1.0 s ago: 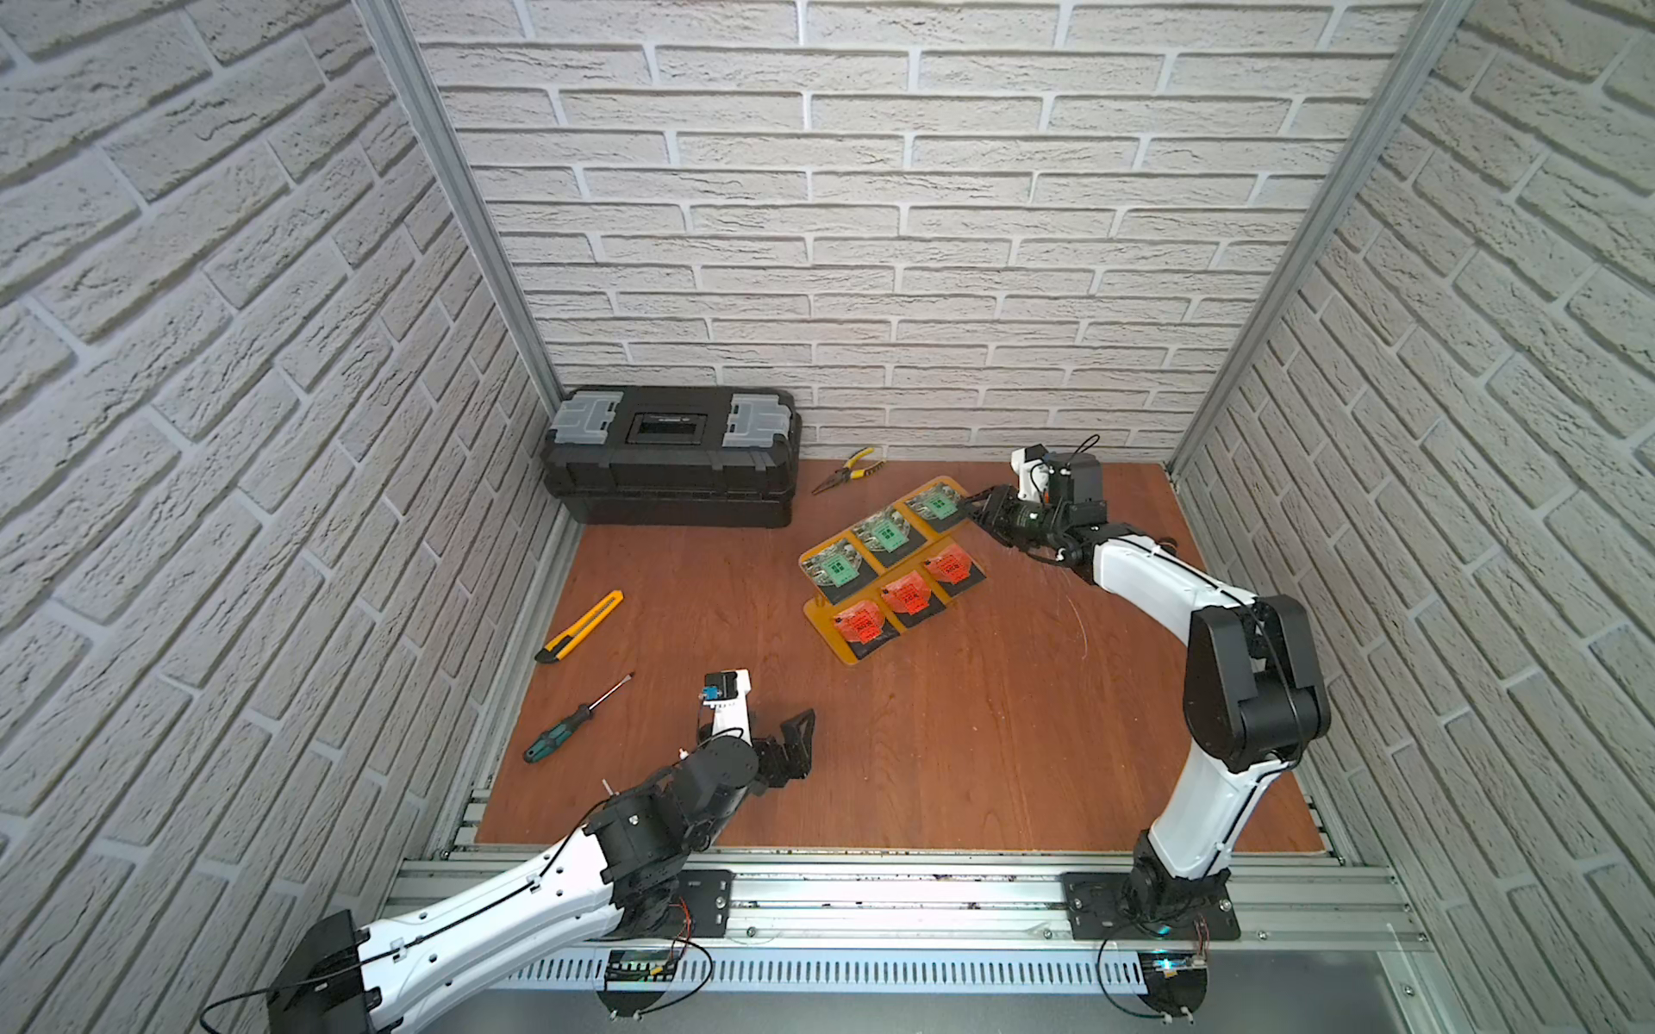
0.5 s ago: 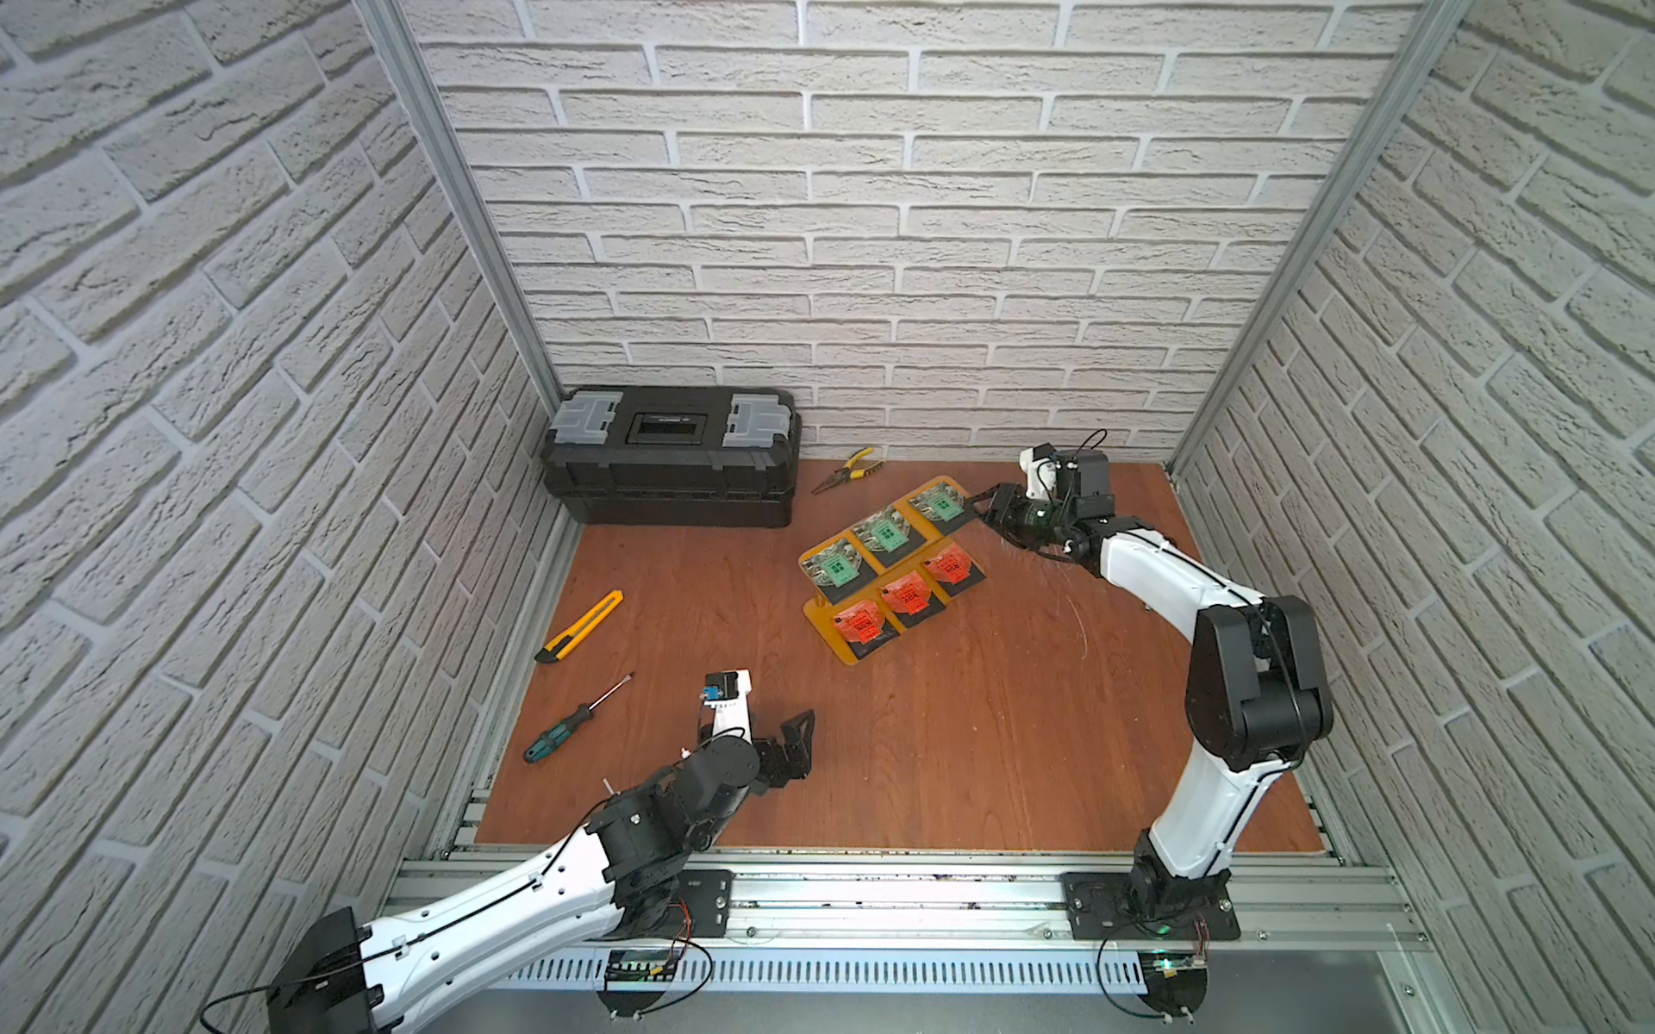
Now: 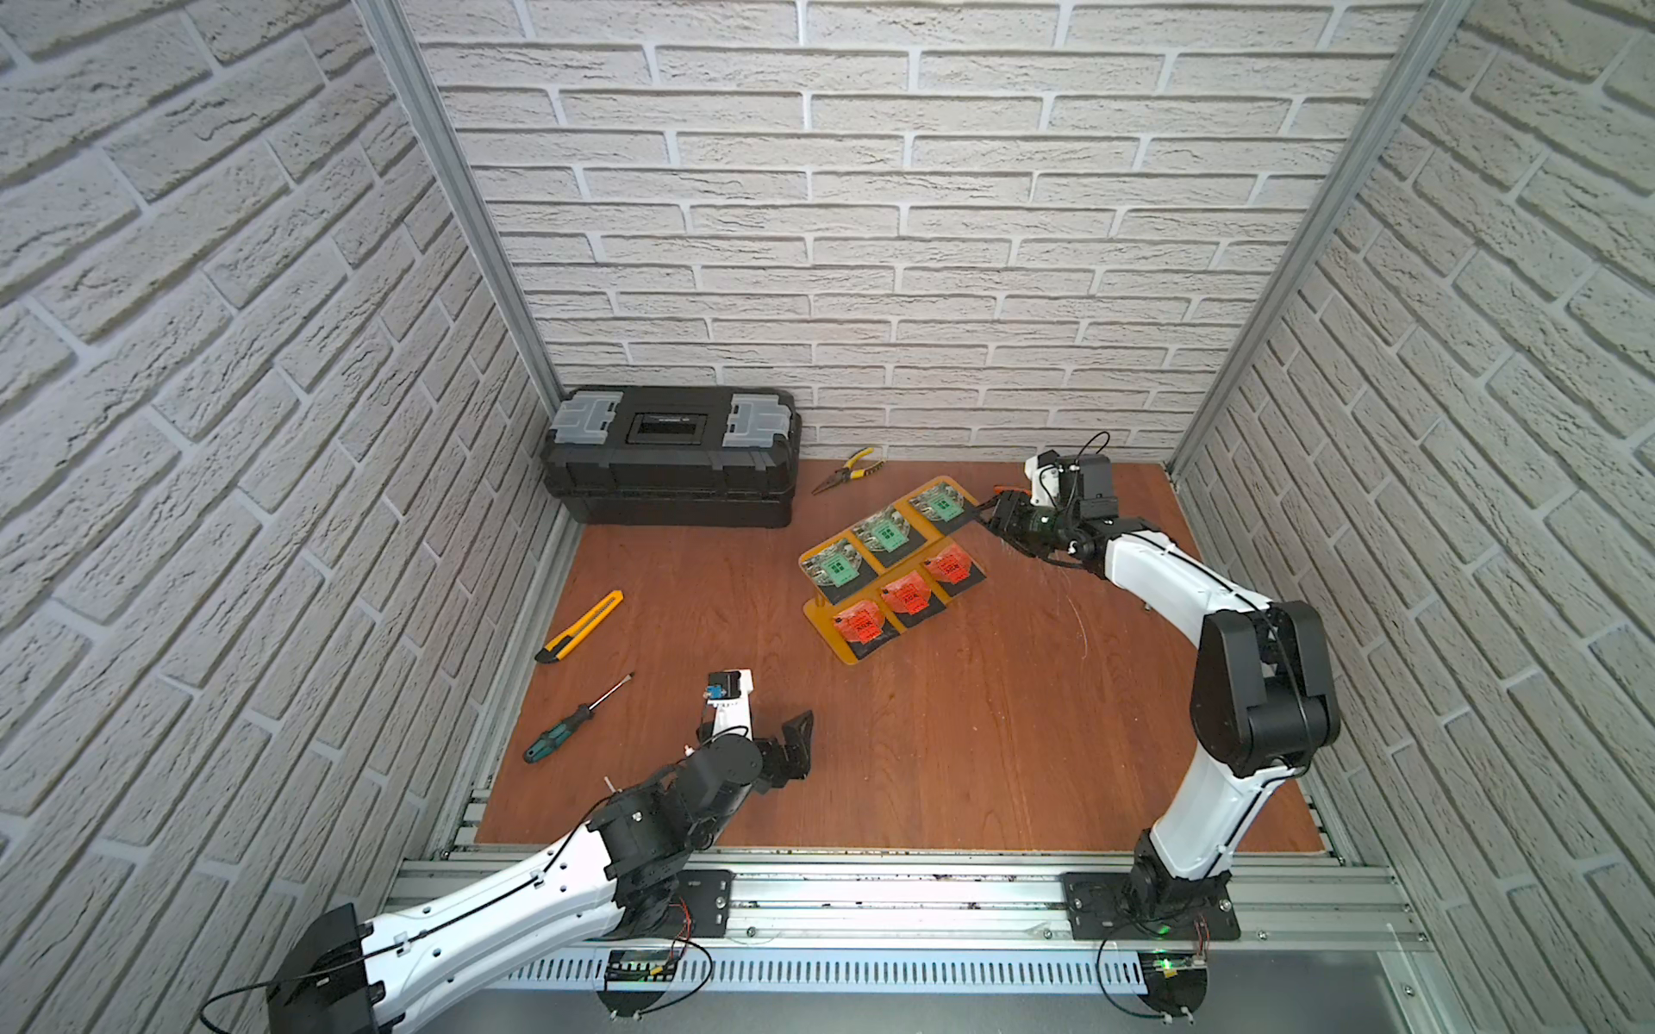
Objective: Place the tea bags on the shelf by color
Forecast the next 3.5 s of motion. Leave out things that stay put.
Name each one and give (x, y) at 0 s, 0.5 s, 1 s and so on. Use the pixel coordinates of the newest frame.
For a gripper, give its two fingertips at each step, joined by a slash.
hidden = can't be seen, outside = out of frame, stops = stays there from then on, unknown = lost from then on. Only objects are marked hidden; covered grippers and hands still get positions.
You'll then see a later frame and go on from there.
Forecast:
robot's left gripper: (751, 716)/(810, 716) (747, 663)/(814, 681) (668, 618)/(738, 618) (626, 609)/(696, 608) (623, 617)/(687, 616) (636, 600)/(697, 603) stops
robot's right gripper: (976, 511)/(996, 525) (1007, 547)/(1039, 560) (1030, 630)/(1076, 635) (1052, 631)/(1113, 631) (1063, 617)/(1127, 624) (1062, 606)/(1126, 607) (1053, 609)/(1113, 608) (1048, 602)/(1108, 600)

